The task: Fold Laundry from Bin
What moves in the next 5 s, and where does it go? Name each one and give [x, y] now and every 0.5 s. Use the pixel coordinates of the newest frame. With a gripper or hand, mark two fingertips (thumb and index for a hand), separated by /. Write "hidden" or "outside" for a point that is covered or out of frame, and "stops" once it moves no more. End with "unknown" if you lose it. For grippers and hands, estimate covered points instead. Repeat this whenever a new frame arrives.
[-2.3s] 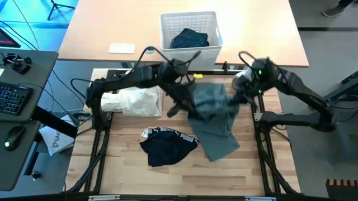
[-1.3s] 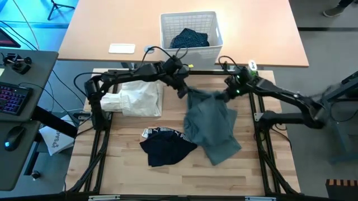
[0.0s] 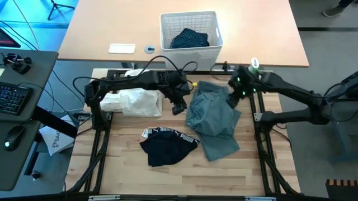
teal garment: [214, 119] [213, 119] [214, 119] [214, 118] [210, 130] [209, 128] [214, 112] [223, 125] [215, 105] [211, 111] [210, 117]
robot's left gripper: [186, 106]/[186, 108] [175, 106]/[175, 108] [168, 107]/[167, 110] [167, 106]/[167, 108] [161, 90]/[161, 92] [162, 86]/[163, 88] [163, 85]/[163, 87] [164, 84]/[164, 87] [165, 81]/[165, 83] stops
robot's right gripper: [227, 99]/[231, 95] [217, 137]/[215, 127] [211, 136]/[210, 126] [212, 128]/[213, 126] [211, 123]/[211, 123] [211, 117]/[211, 117] [216, 88]/[216, 88] [234, 108]/[234, 107] [217, 78]/[217, 78] [214, 91]/[214, 90] [217, 70]/[217, 69]

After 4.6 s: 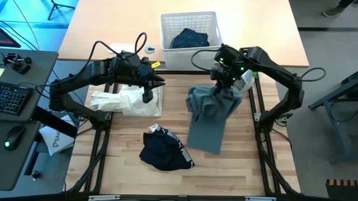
teal garment: [211, 114] [210, 118] [209, 121] [209, 125] [208, 129] [207, 131] [207, 131] [207, 131] [206, 129] [205, 127] [205, 126]
robot's left gripper: [165, 81]/[165, 83] [165, 81]/[165, 83] [165, 86]/[165, 88] [165, 86]/[165, 88] [165, 87]/[165, 89] [164, 88]/[164, 90] [176, 98]/[176, 100] [194, 114]/[194, 116] [192, 123]/[192, 125] [185, 107]/[185, 107] [201, 120]/[201, 120]
robot's right gripper: [214, 92]/[214, 92] [216, 74]/[216, 74] [206, 122]/[206, 121] [206, 145]/[205, 139] [205, 137]/[206, 131] [205, 142]/[206, 139] [223, 136]/[229, 134] [220, 132]/[229, 133] [218, 132]/[224, 132] [217, 126]/[221, 127] [216, 126]/[221, 129]

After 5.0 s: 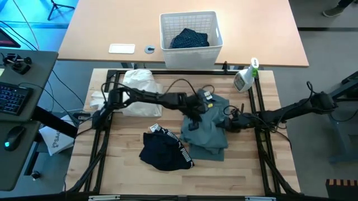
teal garment: [205, 126] [204, 125] [199, 123] [196, 121] [197, 119] [199, 121] [198, 120] [190, 117] [184, 95] [181, 44] [180, 16]
robot's left gripper: [201, 120]/[201, 120] [200, 119]/[200, 119] [194, 109]/[194, 109] [182, 95]/[182, 95] [196, 105]/[194, 113] [205, 111]/[202, 121] [205, 115]/[202, 124] [199, 118]/[198, 119] [181, 94]/[181, 95] [174, 20]/[174, 21] [177, 9]/[178, 11]
robot's right gripper: [216, 126]/[221, 129] [214, 124]/[219, 127] [209, 126]/[213, 128] [206, 117]/[206, 117] [205, 114]/[205, 114] [206, 114]/[206, 114] [206, 117]/[206, 117] [206, 116]/[206, 116] [208, 107]/[205, 106] [221, 88]/[223, 83] [224, 84]/[228, 81]

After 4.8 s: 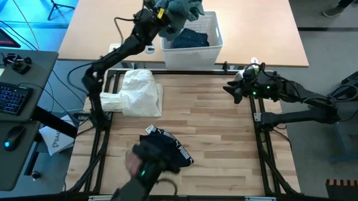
teal garment: [179, 13] [182, 20] [185, 26] [187, 30] stops
navy boxer briefs: [164, 150] [164, 150] [164, 150] [164, 150] [164, 150] [164, 150] [164, 150] [164, 150] [164, 150] [168, 150] [177, 129]
human hand: [138, 158]/[129, 152] [150, 160]/[145, 151] [163, 162]/[160, 150] [170, 164]/[169, 150] outside outside outside outside outside outside outside
robot's left gripper: [171, 3]/[171, 4] [183, 32]/[184, 35] [186, 28]/[188, 34] [183, 33]/[187, 37] [184, 45]/[186, 52] [174, 67]/[176, 73] [158, 107]/[161, 112] [147, 127]/[152, 130] [154, 130]/[158, 133] [164, 131]/[164, 132] [182, 109]/[182, 109]
robot's right gripper: [223, 87]/[227, 83] [225, 81]/[229, 80] [226, 78]/[231, 77] [227, 79]/[233, 77] [220, 82]/[227, 80] [210, 97]/[214, 94] [201, 122]/[203, 118] [202, 135]/[204, 131] [202, 138]/[204, 134] [202, 139]/[204, 134] [209, 133]/[209, 129]

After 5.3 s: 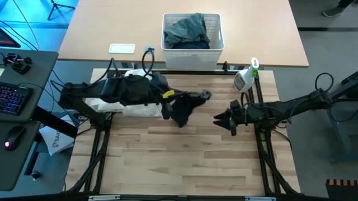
navy boxer briefs: [186, 107] [183, 118] [185, 119] [195, 119] [205, 119] [214, 118] [213, 118] [211, 119] [204, 120] [193, 123] [187, 123]
robot's left gripper: [184, 94]/[184, 94] [186, 99]/[186, 99] [187, 101]/[187, 101] [187, 105]/[187, 105] [176, 102]/[176, 102] [175, 101]/[177, 107] [202, 115]/[204, 120] [203, 107]/[207, 112] [183, 107]/[183, 107] [167, 111]/[167, 112] [166, 112]/[166, 112]
robot's right gripper: [213, 123]/[214, 118] [212, 119]/[213, 114] [201, 129]/[200, 121] [199, 115]/[200, 114] [215, 95]/[215, 94] [210, 106]/[210, 106] [210, 99]/[210, 99] [210, 98]/[210, 98] [211, 105]/[211, 105] [211, 115]/[213, 112] [201, 136]/[204, 130]

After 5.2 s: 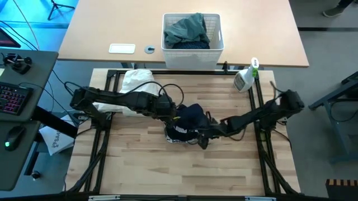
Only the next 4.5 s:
navy boxer briefs: [186, 123] [187, 114] [191, 108] [194, 112] [195, 118] [196, 124] [195, 128] [195, 130] [193, 130] [188, 131]
robot's left gripper: [166, 113]/[166, 113] [164, 108]/[164, 108] [161, 91]/[161, 91] [159, 83]/[159, 83] [167, 89]/[167, 89] [168, 134]/[168, 134] [160, 145]/[162, 150] [156, 140]/[158, 144] [157, 143]/[158, 145] [160, 141]/[161, 143]
robot's right gripper: [196, 137]/[199, 132] [208, 120]/[208, 119] [234, 97]/[234, 97] [236, 84]/[236, 84] [232, 102]/[232, 102] [220, 137]/[220, 137] [219, 153]/[219, 152] [224, 159]/[225, 155] [219, 150]/[219, 150] [217, 144]/[217, 144]

